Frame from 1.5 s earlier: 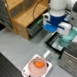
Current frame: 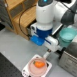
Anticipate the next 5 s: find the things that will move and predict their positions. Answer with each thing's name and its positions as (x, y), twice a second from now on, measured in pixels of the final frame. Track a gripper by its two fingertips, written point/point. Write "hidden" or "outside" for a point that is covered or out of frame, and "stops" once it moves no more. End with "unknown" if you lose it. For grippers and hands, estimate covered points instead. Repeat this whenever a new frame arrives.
gripper: (40, 44)/(48, 50) (40, 48)/(48, 56) (38, 51)/(45, 59) (36, 53)/(42, 62) (35, 54)/(39, 64) (36, 57)/(40, 67) (36, 57)/(40, 67) (37, 58)/(41, 68) (37, 59)/(42, 69) (38, 59)/(42, 69) (37, 58)/(41, 68)

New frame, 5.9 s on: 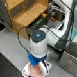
orange toy carrot: (39, 65) (39, 65) (39, 65) (39, 65) (39, 64) (39, 63) (38, 61) (38, 58) (39, 56) (39, 54) (40, 51)
gripper: (38, 60)/(43, 69) (38, 60)/(43, 69) (39, 62)/(41, 66) (39, 62)/(41, 66) (39, 61)/(42, 66) (39, 60)/(42, 64) (39, 57)/(42, 61) (40, 55)/(43, 58) (41, 53)/(43, 57) (42, 52)/(42, 57) (43, 49)/(42, 54)

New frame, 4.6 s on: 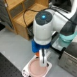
orange toy carrot: (40, 54) (41, 50) (42, 46) (48, 39) (53, 35) (59, 31) (63, 28) (67, 27) (69, 28) (70, 30) (71, 31)
gripper: (42, 52)/(42, 57) (43, 49)/(42, 53) (44, 44)/(42, 48) (50, 37)/(47, 41) (56, 31)/(53, 35) (60, 28)/(58, 31) (66, 27)/(64, 30) (70, 26)/(68, 29) (70, 26)/(68, 28) (72, 29)/(70, 31) (72, 30)/(70, 32)

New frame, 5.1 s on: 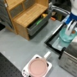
orange toy carrot: (71, 31) (66, 36) (64, 36) stops
gripper: (72, 30)/(70, 32) (72, 29)/(70, 33) (73, 28)/(68, 34) (71, 28)/(67, 34) (68, 27)/(65, 34) (65, 23)/(66, 30) (62, 23)/(65, 30) (58, 23)/(64, 29) (54, 25)/(62, 30) (51, 25)/(60, 30) (49, 25)/(59, 30)

